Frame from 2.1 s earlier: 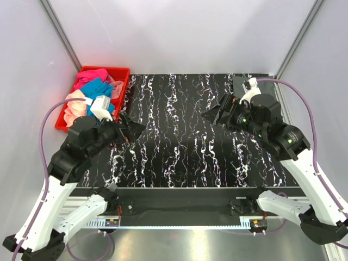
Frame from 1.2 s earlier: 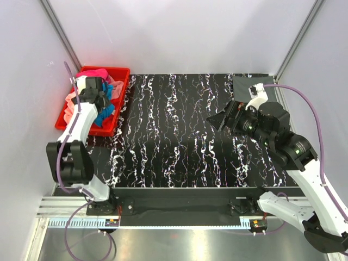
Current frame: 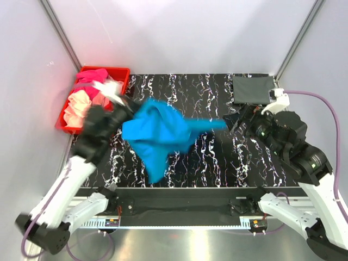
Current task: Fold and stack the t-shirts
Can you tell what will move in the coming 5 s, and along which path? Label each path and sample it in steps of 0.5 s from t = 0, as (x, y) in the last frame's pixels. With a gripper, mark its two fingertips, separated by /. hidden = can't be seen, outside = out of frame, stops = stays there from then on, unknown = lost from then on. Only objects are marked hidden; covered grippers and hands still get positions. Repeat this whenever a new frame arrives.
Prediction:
blue t-shirt: (162, 135) (180, 150) (185, 152) (182, 151) (179, 149) (177, 147) (177, 147) (179, 148) (193, 154) (206, 159) (206, 158)
robot's left gripper: (150, 104)/(151, 104) (146, 145)/(160, 146) (157, 171)/(172, 175) (154, 153)/(168, 155) (158, 139)/(158, 139) (132, 135)/(146, 135) (147, 168)/(159, 172) (159, 156)/(159, 156) (132, 120)/(132, 120) (138, 148)/(138, 148) (126, 138)/(139, 134)
robot's right gripper: (224, 116)/(242, 118) (210, 145)/(226, 149) (221, 147)/(232, 158) (224, 146)/(234, 157) (225, 151)/(233, 160) (228, 153)/(228, 153) (228, 150)/(228, 150) (233, 142)/(233, 142) (252, 122)/(252, 122) (225, 127)/(232, 131) (229, 134)/(237, 141)

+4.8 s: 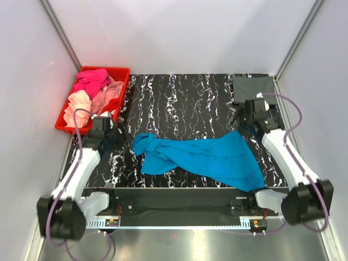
blue t-shirt: (206, 158) (206, 158) (206, 158) (206, 158) (206, 158) (211, 157) (218, 157) (218, 157) (218, 157) (218, 157) (212, 149)
robot's left gripper: (123, 145)/(134, 139) (131, 145)/(145, 144) (131, 144)/(145, 143) (131, 145)/(145, 143) (130, 146)/(145, 145) (136, 151)/(150, 154) (153, 145)/(162, 152) (154, 145)/(160, 150) (151, 146)/(155, 149) (152, 148)/(154, 150) (151, 144)/(151, 144)
robot's right gripper: (228, 124)/(238, 131) (231, 148)/(236, 154) (240, 151)/(243, 155) (241, 150)/(244, 153) (248, 140)/(248, 140) (263, 131)/(263, 131) (263, 128)/(263, 128) (261, 127)/(261, 127) stops

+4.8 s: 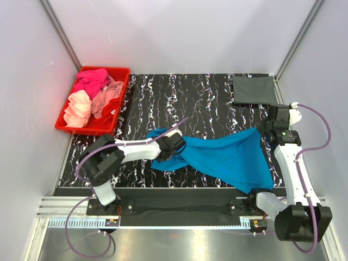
blue t-shirt: (218, 157) (200, 133) (184, 107) (155, 134) (185, 152) (190, 144) (188, 136) (185, 137) (175, 153) (178, 158) (187, 150)
robot's left gripper: (152, 147)/(152, 147) (135, 103)/(135, 103) (88, 59)/(88, 59) (18, 89)/(18, 89) (93, 35)/(93, 35) (141, 87)/(141, 87) (138, 90)/(138, 90) (107, 64)/(107, 64) (6, 100)/(6, 100) (104, 69)/(104, 69) (130, 81)/(130, 81)
robot's right gripper: (260, 126)/(260, 126) (260, 115)/(260, 115) (293, 60)/(293, 60) (344, 116)/(344, 116) (303, 68)/(303, 68) (254, 110)/(254, 110) (250, 96)/(250, 96) (271, 74)/(271, 74) (314, 127)/(314, 127) (275, 99)/(275, 99) (253, 107)/(253, 107)

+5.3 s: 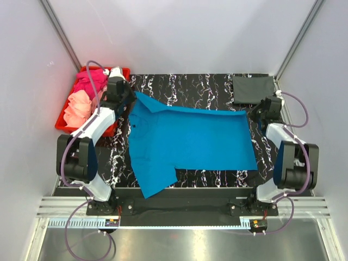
robot's left gripper: (134, 94)/(134, 94) (132, 106)/(132, 106) (132, 127)/(132, 127) (135, 131)/(135, 131) (134, 136)/(134, 136) (131, 135)/(131, 135) (130, 143)/(138, 140) (135, 116)/(144, 114) (134, 136)/(145, 134) (157, 134)/(161, 136) (156, 133)/(160, 135)
robot's right gripper: (248, 112)/(248, 112) (252, 108)/(252, 108) (250, 113)/(250, 113) (248, 122)/(248, 122) (248, 126)/(248, 126) (249, 122)/(249, 122) (248, 123)/(251, 126) (248, 112)/(253, 117) (224, 115)/(228, 118) (213, 117)/(217, 119) (215, 114)/(219, 116)

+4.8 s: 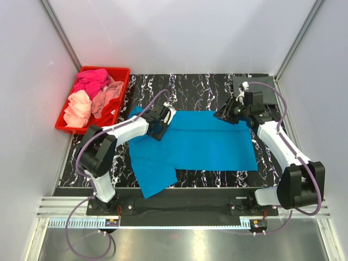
robot's left gripper: (156, 136)/(159, 138) (157, 131)/(160, 133) (159, 131)/(160, 132) (157, 133)/(159, 134) (155, 131)/(158, 133) (157, 130)/(157, 130) (160, 131)/(160, 131) (160, 132)/(167, 134) (135, 144)/(142, 142) (141, 143)/(146, 141) (143, 145)/(146, 144)
robot's right gripper: (214, 115)/(218, 117) (216, 113)/(219, 115) (216, 113)/(220, 114) (217, 112)/(221, 114) (217, 111)/(221, 113) (218, 111)/(221, 113) (218, 110)/(222, 112) (217, 111)/(221, 113) (181, 128)/(185, 129) (174, 131)/(177, 132) (170, 134)/(172, 134)

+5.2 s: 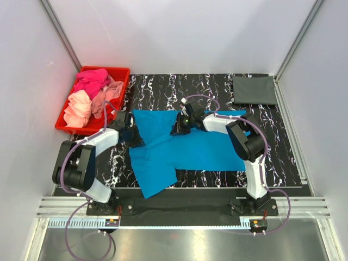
robot's left gripper: (144, 144)/(144, 144) (146, 141)/(146, 141) (147, 148)/(147, 148) (141, 152)/(149, 149) (124, 151)/(138, 146) (131, 177)/(142, 169) (133, 194)/(144, 187) (140, 190)/(148, 186) (139, 192)/(150, 187) (144, 193)/(151, 190) (149, 192)/(150, 191)
robot's right gripper: (171, 134)/(171, 134) (172, 133)/(172, 133) (175, 138)/(175, 138) (177, 141)/(180, 142) (201, 140)/(208, 144) (228, 153)/(233, 158) (228, 151)/(232, 156) (234, 155)/(237, 160) (233, 152)/(235, 156) stops

